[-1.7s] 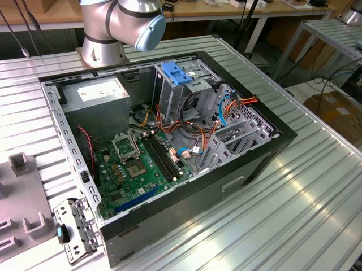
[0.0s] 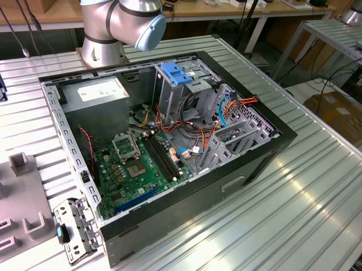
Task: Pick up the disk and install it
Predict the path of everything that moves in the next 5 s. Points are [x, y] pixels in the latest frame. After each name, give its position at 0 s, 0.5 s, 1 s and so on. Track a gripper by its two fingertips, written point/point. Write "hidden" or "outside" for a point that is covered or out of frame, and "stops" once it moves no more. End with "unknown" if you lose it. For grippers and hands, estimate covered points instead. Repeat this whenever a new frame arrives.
hard disk in blue caddy: [0, 59] [0, 58] [0, 57] [0, 57] [0, 57] [0, 57] [0, 57] [1, 56] [5, 55] [15, 55] [21, 54]

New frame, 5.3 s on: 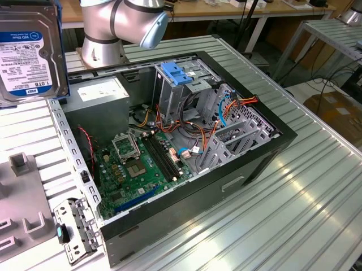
hard disk in blue caddy: [25, 54] [32, 54] [39, 53] [46, 53] [53, 52] [59, 52] [66, 51] [72, 51] [76, 50] [79, 50] [83, 50]
gripper: outside outside [3, 33]/[6, 45] [13, 33]/[18, 44] [22, 32]/[27, 43] [31, 32]/[36, 43] [42, 31]/[47, 42] [45, 32]/[50, 43] [46, 32]/[52, 43] [49, 32]/[54, 43] [55, 32]/[60, 42]

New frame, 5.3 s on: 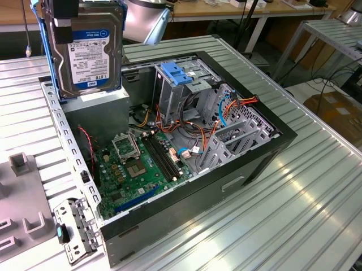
hard disk in blue caddy: [85, 50] [92, 49] [99, 48] [106, 47] [111, 47] [115, 46] [118, 46] stops
gripper: [61, 31]/[67, 42] [68, 31]/[74, 41] [76, 30]/[82, 40] [84, 30]/[91, 39] [91, 29]/[97, 39] [96, 29]/[103, 38] [100, 28]/[106, 38] stops

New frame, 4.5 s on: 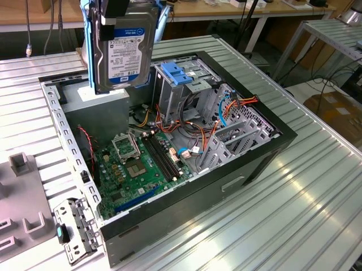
hard disk in blue caddy: [120, 46] [121, 47] [121, 47] [121, 47] [121, 48] [122, 48] [122, 49] [124, 51] [126, 55] [129, 58] [131, 61]
gripper: [101, 29]/[108, 39] [101, 29]/[108, 39] [101, 30]/[108, 39] [102, 30]/[109, 40] [102, 31]/[109, 40] [102, 31]/[109, 40] [103, 31]/[110, 41] [105, 34]/[112, 44] [107, 37]/[114, 47] [109, 40]/[117, 51] [112, 44]/[120, 55]

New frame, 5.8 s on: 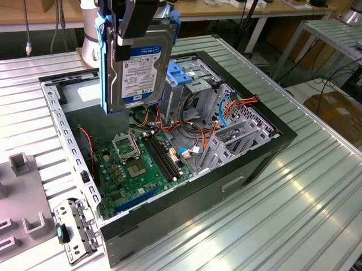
hard disk in blue caddy: [135, 66] [146, 65] [158, 64] [159, 66] [161, 67] [163, 68] [168, 70] [176, 71] [185, 69] [189, 68] [192, 71]
gripper: [116, 48]/[124, 59] [133, 47]/[142, 58] [141, 47]/[150, 57] [142, 47]/[150, 57] [142, 47]/[151, 57] [146, 52]/[155, 62] [149, 54]/[159, 65] [162, 53]/[172, 63] [171, 52]/[181, 62] [175, 52]/[185, 62] [179, 56]/[188, 66]

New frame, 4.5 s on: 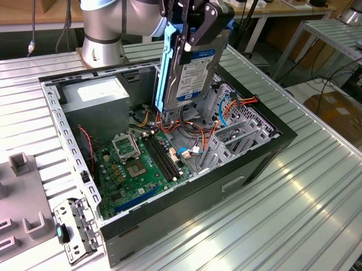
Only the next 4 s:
hard disk in blue caddy: [189, 68] [192, 71] [196, 76] [200, 79] [205, 81] [212, 81] [219, 80] [226, 80] [233, 80]
gripper: [175, 52]/[185, 62] [179, 56]/[188, 66] [183, 61]/[193, 71] [187, 65]/[197, 76] [193, 66]/[203, 77] [201, 64]/[212, 75] [210, 64]/[220, 74] [214, 67]/[225, 77] [221, 67]/[232, 77]

